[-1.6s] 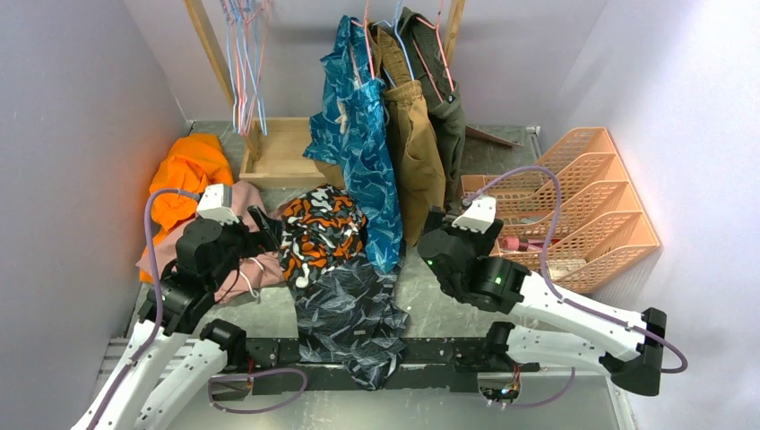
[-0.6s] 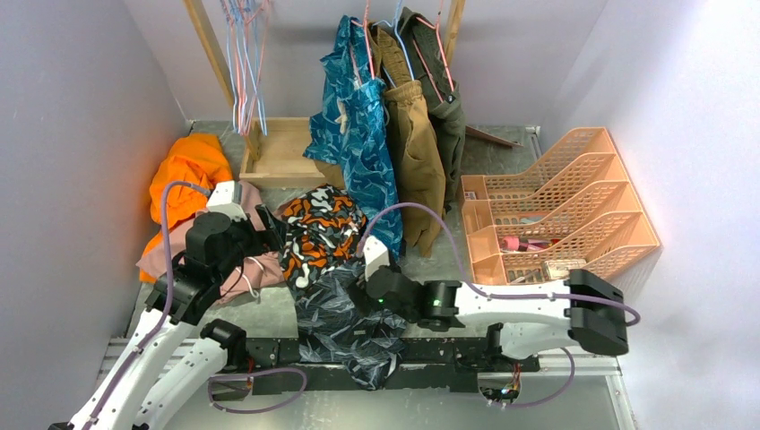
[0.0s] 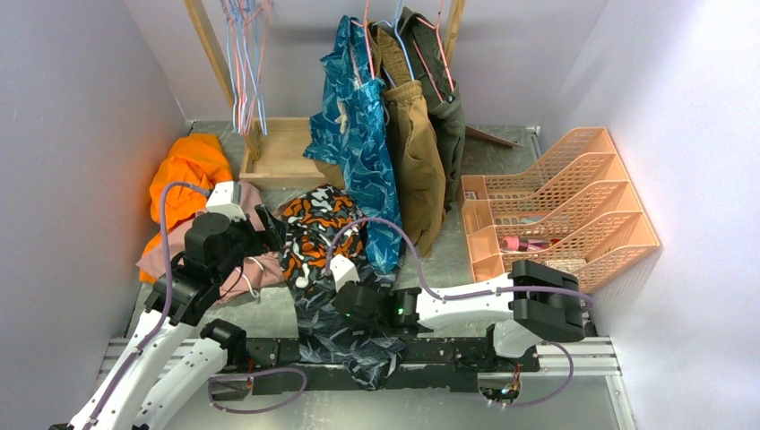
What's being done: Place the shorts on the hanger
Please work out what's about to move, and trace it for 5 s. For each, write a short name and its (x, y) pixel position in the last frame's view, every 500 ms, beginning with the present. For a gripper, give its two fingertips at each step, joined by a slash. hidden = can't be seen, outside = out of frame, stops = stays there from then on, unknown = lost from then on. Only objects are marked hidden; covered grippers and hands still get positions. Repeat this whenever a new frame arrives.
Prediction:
dark grey patterned shorts: (349, 318) (338, 295) (339, 294) (353, 316) (353, 316) (352, 317) (352, 281) (368, 249) (371, 279) (378, 308) (381, 322)
robot's left gripper: (253, 228)/(285, 224) (249, 227)/(281, 222) (241, 226)/(274, 220) (242, 227)/(275, 221) (243, 227)/(275, 221) (243, 227)/(276, 221) (224, 228)/(256, 221) (250, 222)/(279, 229) (279, 221)/(301, 236) (278, 223)/(302, 235) (275, 230)/(301, 240)
robot's right gripper: (337, 309)/(342, 304) (327, 235)/(327, 235) (378, 242)/(380, 241) (359, 268)/(385, 248) (328, 295)/(347, 277) (340, 283)/(340, 283) (352, 172)/(352, 172) (367, 162)/(367, 162) (353, 265)/(353, 265) (364, 307)/(380, 270) (357, 297)/(382, 273)

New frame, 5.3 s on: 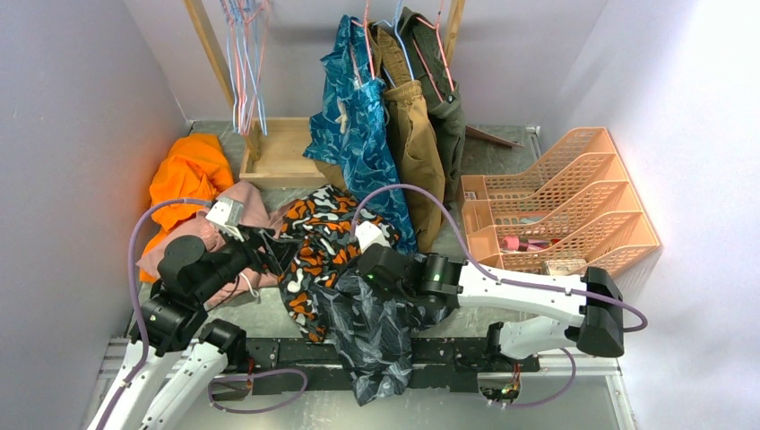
dark grey patterned shorts: (381, 322) (375, 242) (382, 234) (382, 246) (360, 265) (334, 281) (329, 286) stops
robot's left gripper: (275, 230)/(301, 241) (267, 228)/(294, 238) (283, 230)/(305, 246) (311, 228)/(320, 253) (314, 232)/(322, 256) (277, 238)/(294, 261) (286, 236)/(307, 249) (299, 243)/(320, 250) (298, 241)/(319, 250) (287, 221)/(309, 235) (288, 223)/(308, 237)
robot's right gripper: (373, 281)/(373, 281) (395, 173)/(395, 173) (410, 150)/(410, 150) (405, 156)/(405, 156) (350, 178)/(350, 178) (281, 224)/(303, 206) (367, 268)/(387, 258) (377, 287)/(395, 285) (368, 298)/(376, 298) (363, 228)/(363, 228) (361, 253)/(376, 249)

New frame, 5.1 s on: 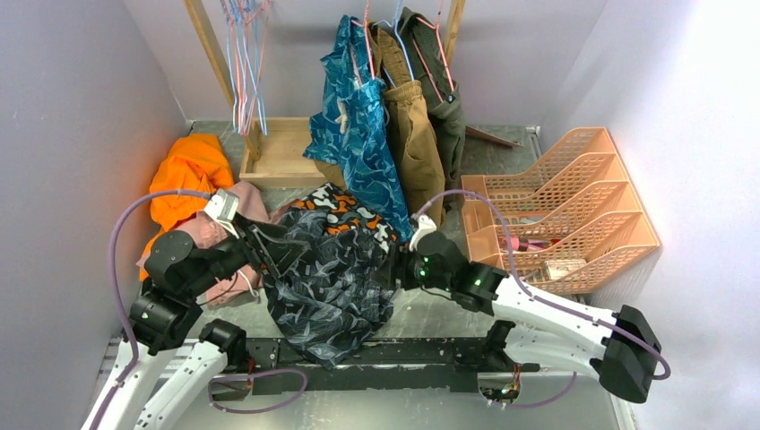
robot's left gripper: (287, 228)/(308, 242) (291, 234)/(312, 243) (277, 220)/(302, 230) (245, 191)/(274, 207) (278, 224)/(299, 235) (296, 239)/(314, 247) (299, 233)/(317, 241) (308, 237)/(309, 237) (293, 241)/(293, 242) (300, 255)/(301, 256) (301, 267)/(301, 268)
robot's right gripper: (372, 275)/(390, 272) (366, 295)/(379, 294) (361, 286)/(361, 286) (343, 212)/(343, 212) (315, 229)/(315, 229) (311, 222)/(311, 222) (306, 227)/(306, 227) (301, 229)/(301, 229) (344, 225)/(360, 221) (341, 258)/(361, 248) (338, 262)/(354, 248)

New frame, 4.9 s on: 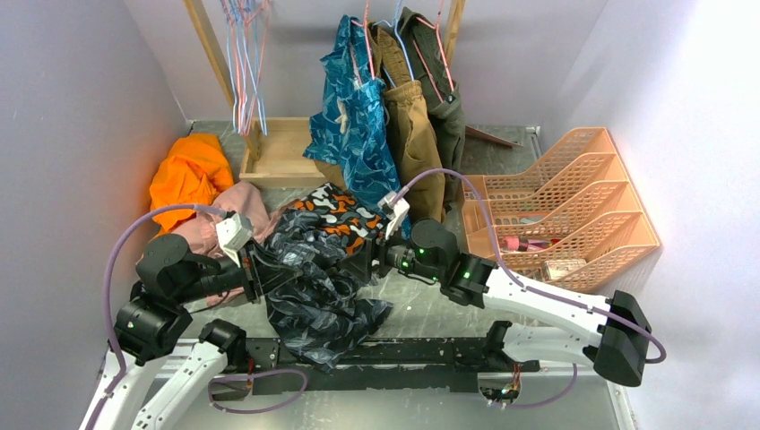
dark grey patterned shorts: (319, 293) (319, 293) (326, 271) (340, 277) (344, 272) (350, 222) (352, 262) (353, 292) (354, 296) stops
robot's left gripper: (301, 267)/(301, 267) (300, 269)/(301, 269) (300, 249)/(300, 250) (317, 252)/(317, 252) (318, 236)/(319, 237) (302, 166)/(302, 166) (328, 220)/(328, 220) (314, 222)/(336, 228) (327, 258)/(351, 266) (349, 271)/(379, 276) (333, 286)/(352, 288)
robot's right gripper: (339, 262)/(355, 248) (338, 249)/(341, 246) (374, 176)/(374, 176) (396, 204)/(396, 204) (404, 231)/(404, 231) (451, 187)/(451, 187) (433, 209)/(433, 209) (421, 237)/(421, 237) (411, 238)/(411, 238) (414, 240)/(414, 240) (417, 242)/(417, 242)

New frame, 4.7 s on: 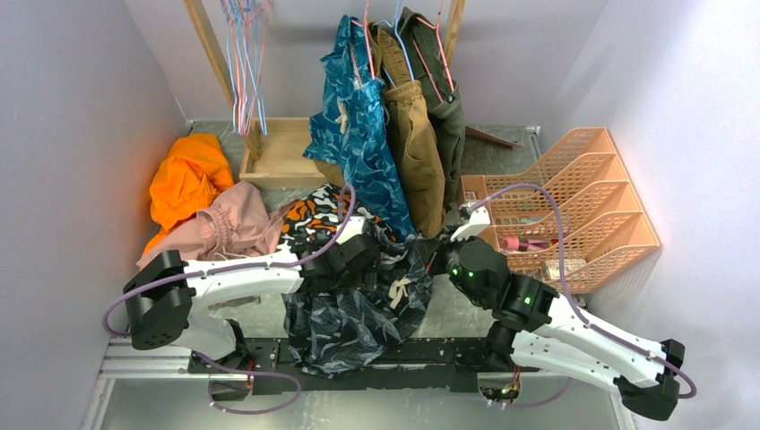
robot's left gripper: (342, 276)/(372, 279) (340, 289)/(340, 289) (344, 235)/(344, 235) (338, 266)/(370, 273) (344, 273)/(369, 270) (343, 267)/(355, 264) (335, 258)/(335, 258) (293, 246)/(293, 246) stops
robot's right gripper: (416, 240)/(416, 240) (417, 243)/(417, 243) (422, 220)/(422, 220) (415, 224)/(415, 224) (410, 225)/(410, 225) (411, 226)/(411, 226) (416, 228)/(416, 228) (405, 256)/(405, 256) (386, 271)/(406, 263) (368, 296)/(393, 272) (373, 292)/(394, 274)

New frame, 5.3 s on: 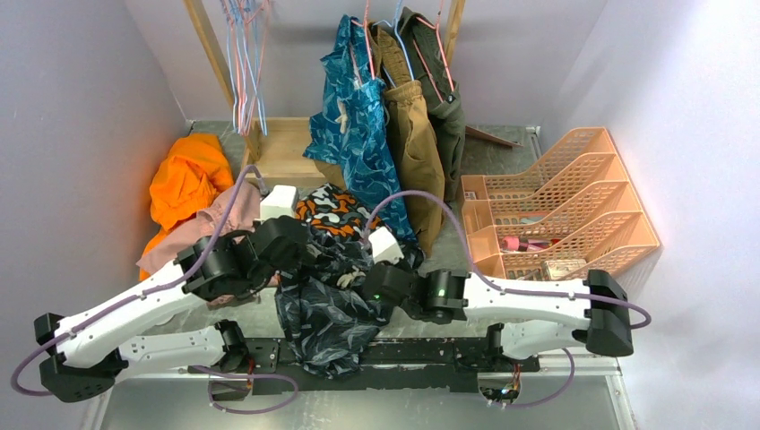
dark grey patterned shorts: (341, 299) (329, 237) (333, 206) (343, 233) (351, 276) (352, 298) stops
robot's left gripper: (292, 244)/(292, 244) (232, 144)/(233, 144) (263, 158)/(263, 158) (250, 204)/(250, 204) (312, 218)/(312, 218) (316, 239)/(317, 239) (325, 238)/(334, 238) (322, 238)/(340, 236) (331, 241)/(331, 241) (311, 230)/(311, 230) (309, 227)/(309, 227)
robot's right gripper: (389, 276)/(389, 276) (418, 148)/(419, 148) (431, 154)/(431, 154) (443, 172)/(443, 172) (422, 198)/(422, 198) (430, 232)/(430, 232) (417, 249)/(417, 249) (412, 238)/(412, 238) (411, 237)/(411, 237) (409, 245)/(423, 244) (399, 249)/(421, 243)

